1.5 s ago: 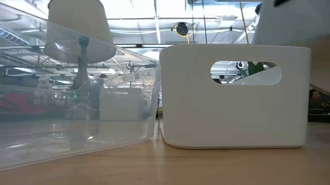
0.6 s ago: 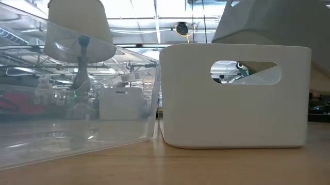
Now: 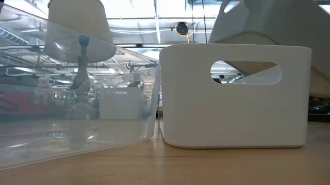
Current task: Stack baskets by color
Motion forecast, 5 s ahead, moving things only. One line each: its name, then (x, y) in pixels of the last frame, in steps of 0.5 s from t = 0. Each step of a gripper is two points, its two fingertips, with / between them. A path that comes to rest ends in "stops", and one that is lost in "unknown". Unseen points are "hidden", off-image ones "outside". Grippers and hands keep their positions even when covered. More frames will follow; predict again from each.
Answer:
gray plastic basket: (281, 41) (278, 38) (275, 36) (267, 25) (250, 33) (217, 51) (195, 58) hidden hidden hidden hidden
robot's left gripper: outside outside outside outside (226, 5)/(224, 7) (206, 29)/(205, 32) (190, 37)/(190, 40) (180, 47)/(180, 50) (177, 55)/(177, 57) (173, 65)/(174, 67) (175, 68)/(175, 70)
robot's right gripper: (240, 35)/(240, 35) (232, 32)/(232, 32) (229, 30)/(229, 30) (227, 29)/(225, 31) (227, 8)/(220, 18) outside/(229, 4) (236, 0)/(233, 6) (242, 6)/(237, 11) (246, 9)/(241, 14) stops

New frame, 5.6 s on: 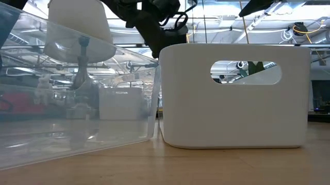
clear plastic bin: (64, 91) (64, 91) (64, 91) (64, 91) (64, 91) (64, 91) (64, 91) (64, 91) (64, 82) (62, 60) (106, 45)
robot's left gripper: (176, 69)/(176, 71) (175, 68)/(176, 73) (176, 65)/(178, 70) (167, 41)/(168, 42) (145, 13)/(139, 9) outside outside outside outside outside outside
robot's right gripper: (246, 9)/(241, 14) (246, 9)/(241, 14) (246, 9)/(241, 14) (246, 9)/(241, 14) (245, 8)/(241, 14) (242, 9)/(238, 15) (238, 11)/(234, 16) (238, 11)/(234, 16) (238, 11)/(234, 16) outside/(227, 5) outside

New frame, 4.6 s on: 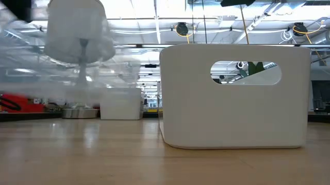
clear plastic bin: (62, 55) (117, 43) (149, 42) (158, 43) (163, 40) (165, 40) (166, 35) (165, 32) (166, 32) (167, 32) (169, 28)
robot's left gripper: (24, 20)/(23, 19) (115, 4)/(115, 4) (142, 31)/(142, 31) (152, 30)/(152, 30) (157, 26)/(157, 26) (158, 25)/(158, 25) (163, 18)/(163, 18) (166, 14)/(166, 14) (167, 14)/(167, 14) (167, 15)/(167, 15) (171, 13)/(171, 13)
robot's right gripper: outside/(224, 3) outside outside (186, 4)/(185, 6) (186, 15)/(185, 15) (186, 22)/(185, 22) (187, 23)/(186, 23) (188, 25)/(187, 24) stops

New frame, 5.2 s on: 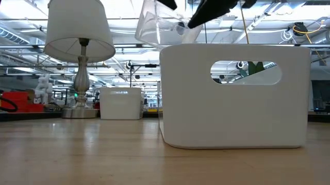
clear plastic bin: (170, 27) (192, 35) (206, 32) hidden hidden (223, 69) (224, 79) (224, 82) (225, 88) (225, 93) (225, 97)
robot's left gripper: (175, 8)/(175, 8) outside (150, 0)/outside (166, 4)/outside (170, 2)/outside stops
robot's right gripper: (191, 27)/(190, 27) (212, 31)/(212, 31) (232, 24)/(232, 24) (232, 29)/(232, 29) (234, 40)/(234, 40) (237, 53)/(237, 53) (239, 69)/(239, 69) (241, 72)/(241, 72) (242, 74)/(242, 74) (242, 79)/(242, 79) (243, 79)/(240, 79)

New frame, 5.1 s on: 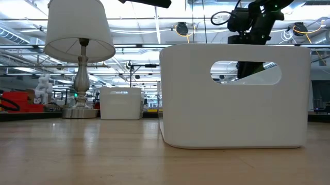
white plastic basket: (233, 96) (233, 96) (233, 96) (233, 96) (229, 96) (206, 74) (171, 32) (161, 39) (161, 38) (165, 34) (165, 23)
robot's left gripper: (169, 3)/outside outside outside (215, 9)/outside (203, 65)/(205, 63) (182, 48)/(181, 47) (117, 11)/(115, 11) (107, 23)/(106, 23) (115, 24)/(111, 24) (136, 18)/(129, 21) outside
robot's right gripper: (242, 79)/(239, 78) (241, 68)/(239, 66) (239, 49)/(236, 50) (243, 29)/(237, 33) (248, 26)/(240, 30) (245, 23)/(238, 28) (249, 13)/(235, 17) (224, 20)/(212, 18) (216, 33)/(211, 32) (212, 36)/(211, 36) (206, 26)/(206, 26)

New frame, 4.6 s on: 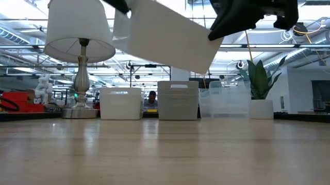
white plastic basket: (166, 33) (164, 20) (163, 8) (163, 10) (164, 16) (165, 19) (168, 26) (171, 22) (171, 22) (176, 27) (187, 39)
robot's left gripper: (136, 10)/(128, 12) outside outside outside (172, 6)/(171, 8) (168, 12)/(168, 13) (154, 13)/(154, 13) (149, 3)/(148, 3) outside/(150, 1) (167, 0)/(159, 0) outside
robot's right gripper: (210, 36)/(209, 36) (205, 24)/(205, 24) outside (186, 4)/(186, 4) (187, 6)/(187, 6) outside/(189, 2) outside (231, 14)/(221, 11) (225, 15)/(225, 15) (224, 17)/(224, 17) (222, 22)/(222, 22)

